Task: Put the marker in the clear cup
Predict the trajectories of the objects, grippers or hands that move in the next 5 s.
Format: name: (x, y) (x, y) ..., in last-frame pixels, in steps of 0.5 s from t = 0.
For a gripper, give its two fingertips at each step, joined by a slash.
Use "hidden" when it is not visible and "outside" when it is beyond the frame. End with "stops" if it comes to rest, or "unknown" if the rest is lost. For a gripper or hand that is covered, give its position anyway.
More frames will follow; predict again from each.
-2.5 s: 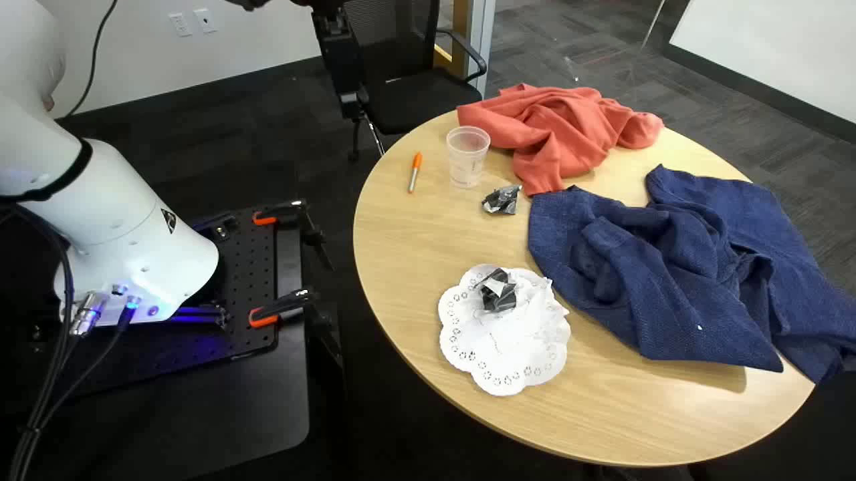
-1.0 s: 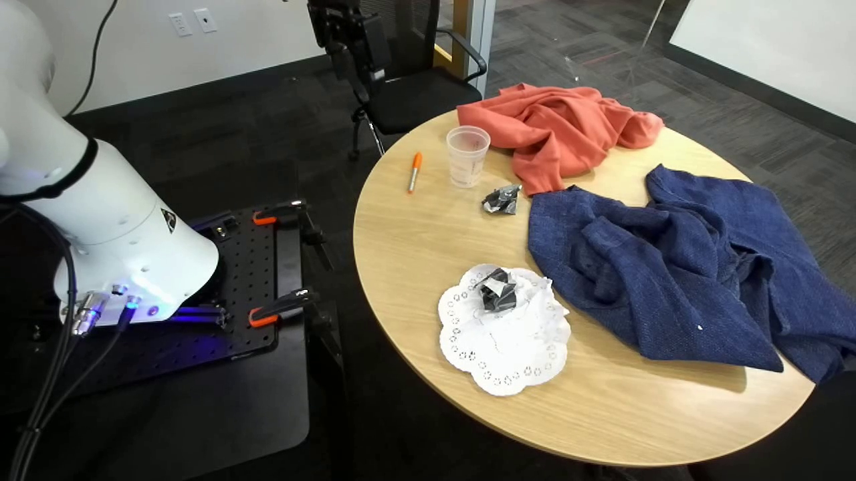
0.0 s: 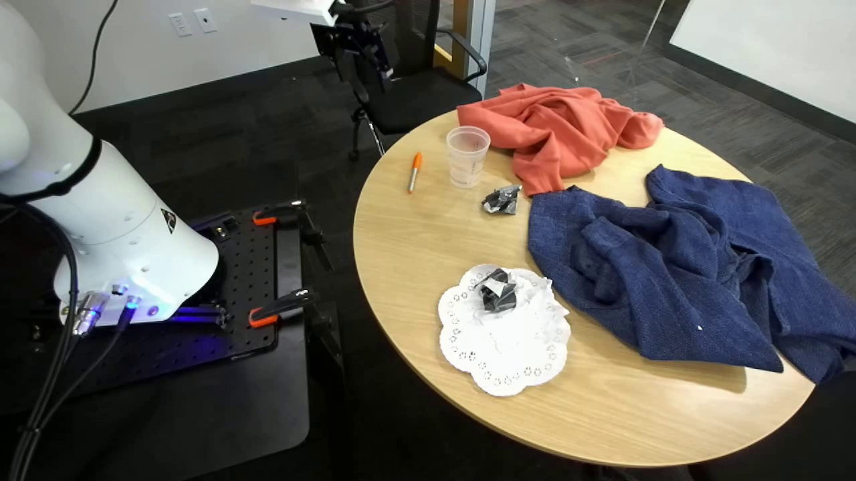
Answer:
gripper: (387, 88)/(349, 79) (399, 85)/(359, 79) (401, 95)/(361, 91) (405, 105)/(366, 102) (416, 121)/(379, 120) (427, 142)/(390, 141) (425, 151)/(388, 150) (427, 153)/(391, 152) (431, 154)/(395, 153) (432, 159)/(397, 157) (428, 164)/(403, 162)

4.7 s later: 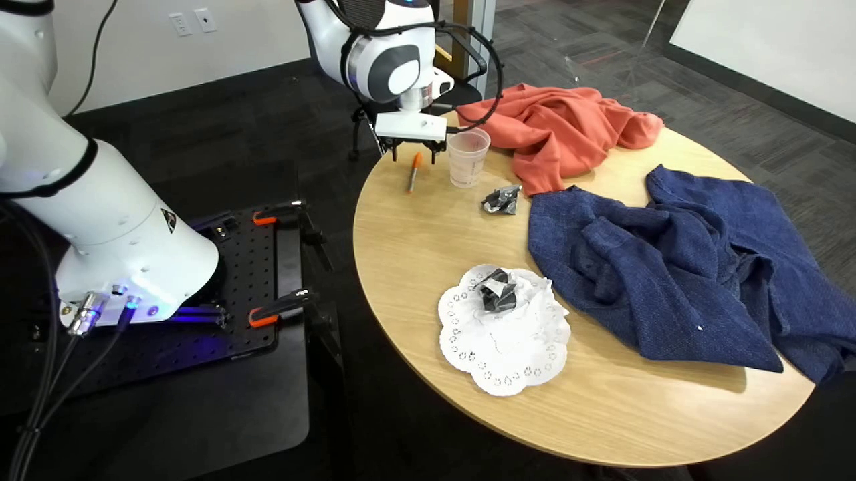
orange-capped marker: (415, 172) (415, 172) (418, 166) (419, 129) (408, 89) (419, 67) (433, 48) (449, 44) (468, 57) (466, 86) (461, 94)
gripper: (432, 160)/(397, 158) (427, 164)/(408, 163) (424, 160)/(417, 160) (426, 119)/(420, 118) (417, 72)/(410, 72) (433, 40)/(425, 41) (442, 23)/(435, 24) (460, 17)/(453, 18) (479, 31)/(471, 31) (472, 62)/(464, 62) (468, 69)/(460, 68)

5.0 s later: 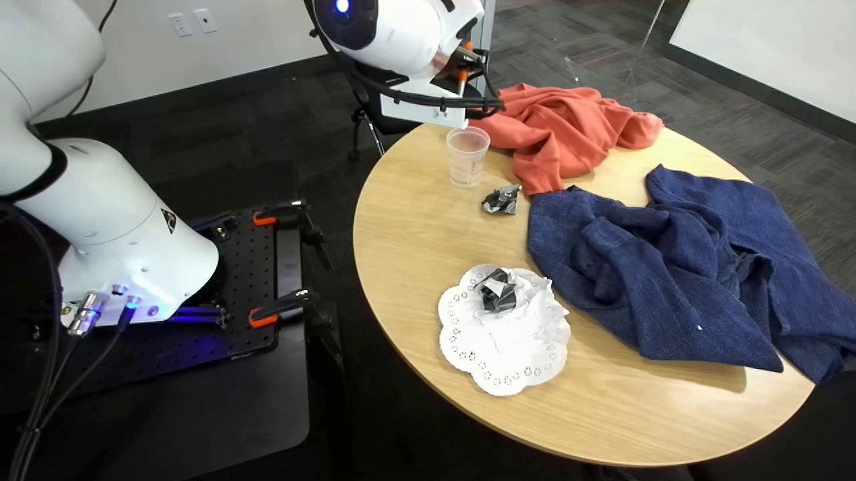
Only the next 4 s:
orange-capped marker: (461, 94) (461, 96) (459, 100) (463, 103) (468, 104) (473, 111) (472, 130) (469, 146) (467, 154)
gripper: (468, 69)/(460, 68) (467, 70)/(459, 70) (466, 77)/(458, 76) (471, 78)/(463, 77) (475, 74)/(467, 74) (481, 85)/(473, 84) (479, 113)/(472, 112) (478, 133)/(463, 129) (497, 112)/(460, 105)

